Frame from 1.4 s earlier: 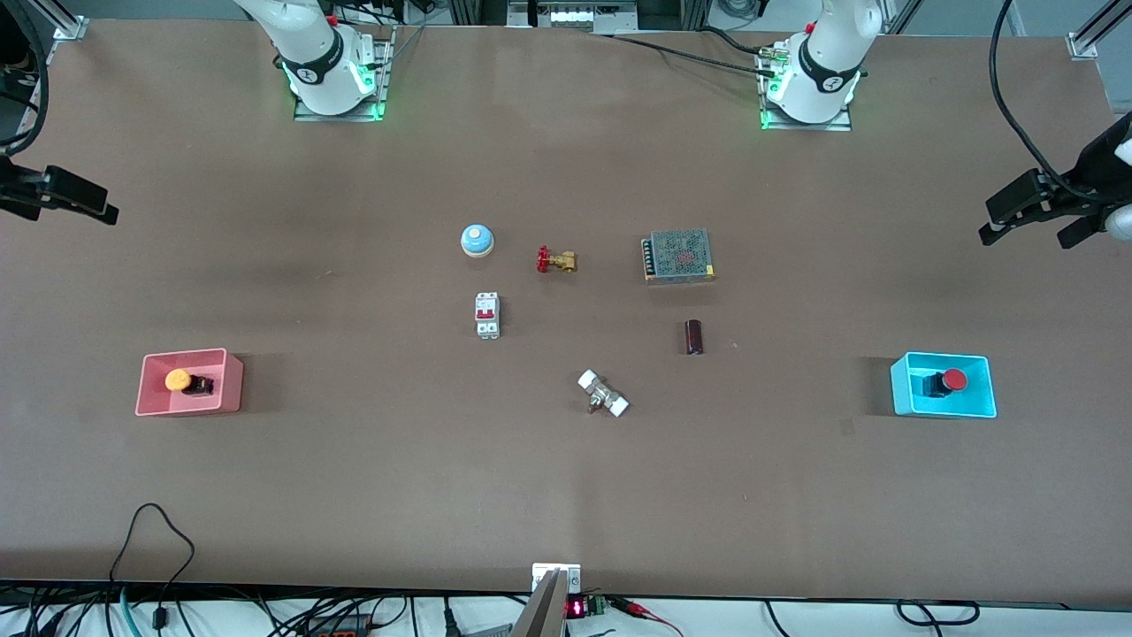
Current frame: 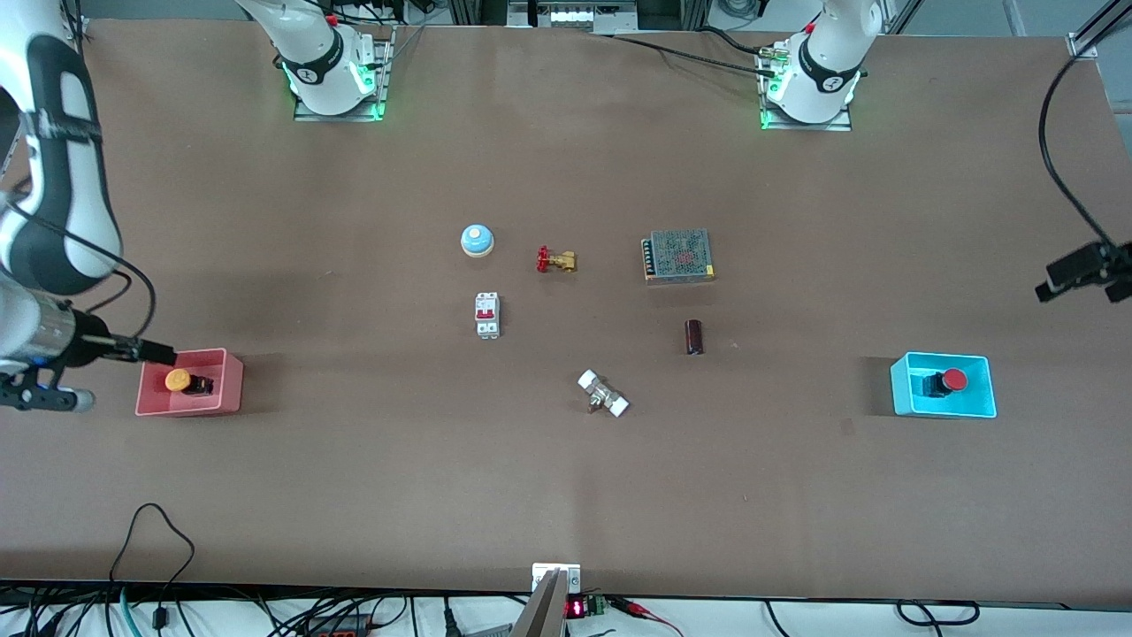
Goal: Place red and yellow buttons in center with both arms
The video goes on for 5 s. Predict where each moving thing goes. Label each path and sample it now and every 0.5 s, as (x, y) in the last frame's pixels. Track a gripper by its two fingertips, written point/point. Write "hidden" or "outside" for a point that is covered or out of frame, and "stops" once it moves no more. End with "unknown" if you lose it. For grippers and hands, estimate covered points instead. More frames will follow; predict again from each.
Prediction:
yellow push button: (187, 382) (187, 382) (187, 382) (187, 382) (187, 382) (176, 386) (168, 389) (250, 372) (331, 356) (378, 353) (387, 354)
red push button: (946, 382) (946, 382) (946, 382) (946, 382) (946, 382) (964, 380) (980, 378) (914, 363) (847, 347) (823, 341) (823, 341)
robot's left gripper: (1040, 295)/(1105, 295) (991, 340)/(1047, 343) (943, 366)/(993, 369) (923, 374)/(970, 377) (934, 374)/(966, 376) (949, 384)/(972, 385) (968, 369)/(992, 370) (869, 343)/(891, 343) (824, 335)/(844, 335) (817, 337)/(838, 337) (825, 348)/(871, 347)
robot's right gripper: (116, 352)/(170, 359) (142, 373)/(194, 378) (150, 372)/(201, 375) (153, 376)/(203, 378) (162, 377)/(203, 379) (173, 378)/(195, 379) (153, 386)/(175, 386) (156, 354)/(182, 356) (323, 348)/(345, 351) (376, 348)/(396, 350) (374, 350)/(404, 355)

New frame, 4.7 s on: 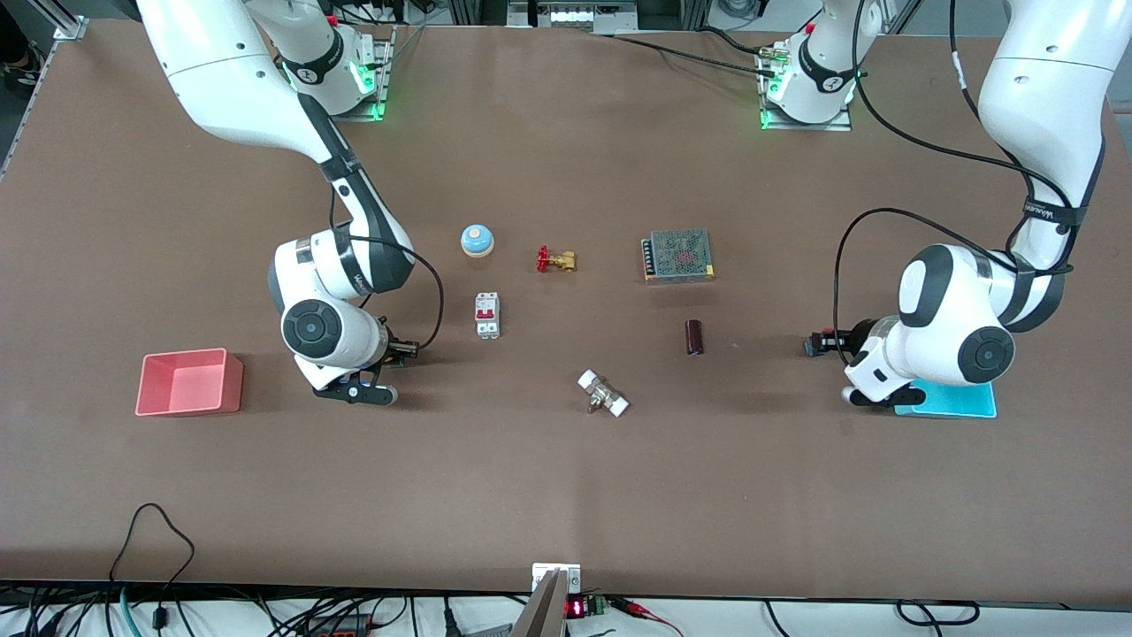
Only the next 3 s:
robot's left gripper: (816, 338)/(842, 338) (845, 351)/(896, 350) (914, 323)/(976, 319) (958, 292)/(1025, 284) (976, 275)/(1044, 271) (987, 256)/(1057, 252) (984, 250)/(1054, 247)
robot's right gripper: (380, 348)/(400, 351) (363, 354)/(405, 361) (294, 369)/(348, 383) (187, 348)/(248, 361) (48, 299)/(123, 307) (35, 274)/(105, 281) (32, 240)/(104, 247)

